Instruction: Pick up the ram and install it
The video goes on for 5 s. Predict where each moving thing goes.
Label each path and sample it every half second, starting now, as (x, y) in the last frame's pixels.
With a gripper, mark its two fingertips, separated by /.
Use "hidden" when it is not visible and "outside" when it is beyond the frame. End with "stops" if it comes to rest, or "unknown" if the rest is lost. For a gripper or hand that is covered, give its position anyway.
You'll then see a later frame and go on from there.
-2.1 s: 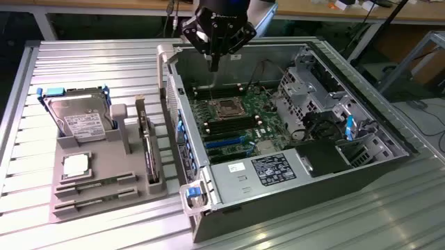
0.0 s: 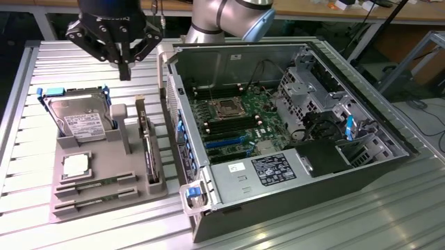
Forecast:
gripper: (129, 76)/(128, 76) (111, 82)/(111, 82) (93, 92)/(93, 92) (90, 96)/(90, 96) (90, 96)/(90, 96) (90, 96)/(90, 96) (100, 109)/(83, 112) (103, 112)/(81, 117) (103, 116)/(83, 124) (104, 126)/(84, 135) (104, 132)/(85, 142)

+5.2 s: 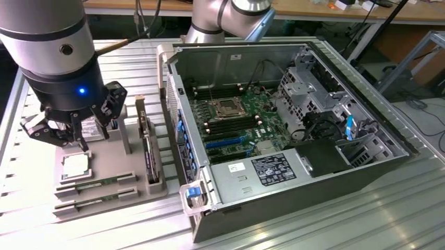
gripper: (104, 135)/(86, 145) (104, 143)/(88, 155) (105, 148)/(89, 161) (105, 153)/(90, 167) (104, 155)/(92, 170) (103, 158)/(93, 173) (103, 161)/(95, 177) (102, 163)/(97, 179) (101, 166)/(98, 182) (100, 173)/(99, 189) (98, 183)/(97, 200)

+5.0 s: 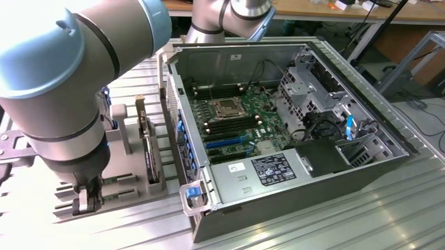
green RAM stick: (96, 201) (96, 201) (96, 201) (96, 201) (96, 201) (96, 201) (96, 201) (96, 200) (94, 197) (93, 194) (91, 191)
gripper: (98, 183)/(97, 200) (98, 189)/(97, 207) (99, 191)/(98, 208) (100, 190)/(100, 207) (101, 192)/(101, 209) (101, 192)/(101, 208) (101, 192)/(101, 208) (101, 196)/(101, 204) (101, 198)/(101, 202) stops

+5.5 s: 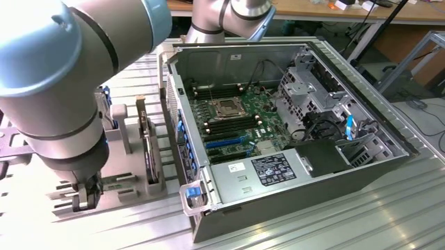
green RAM stick: (90, 188) (85, 180) (80, 171) (80, 163) (104, 155) (127, 148) (150, 140) (171, 134) (192, 129) (217, 124) (232, 115)
gripper: (96, 189)/(96, 192) (91, 182)/(91, 185) (86, 174)/(86, 177) (87, 157)/(87, 160) (111, 145)/(111, 148) (135, 140)/(136, 143) (160, 137)/(161, 139) (178, 132)/(179, 135) (200, 127)/(201, 129) (224, 122)/(226, 124) (232, 113)/(233, 114)

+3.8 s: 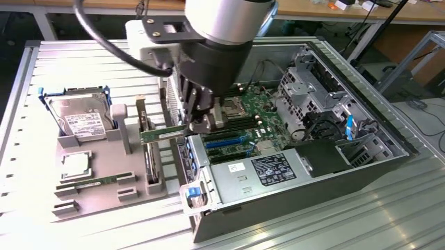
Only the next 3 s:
green RAM stick: (182, 131) (207, 126) (227, 119) (238, 109) (248, 106) (250, 100) (248, 92)
gripper: (189, 129)/(190, 131) (214, 125)/(215, 127) (229, 117)/(230, 119) (240, 108)/(241, 110) (251, 105)/(252, 107) (253, 103)/(254, 105) (248, 93)/(249, 94)

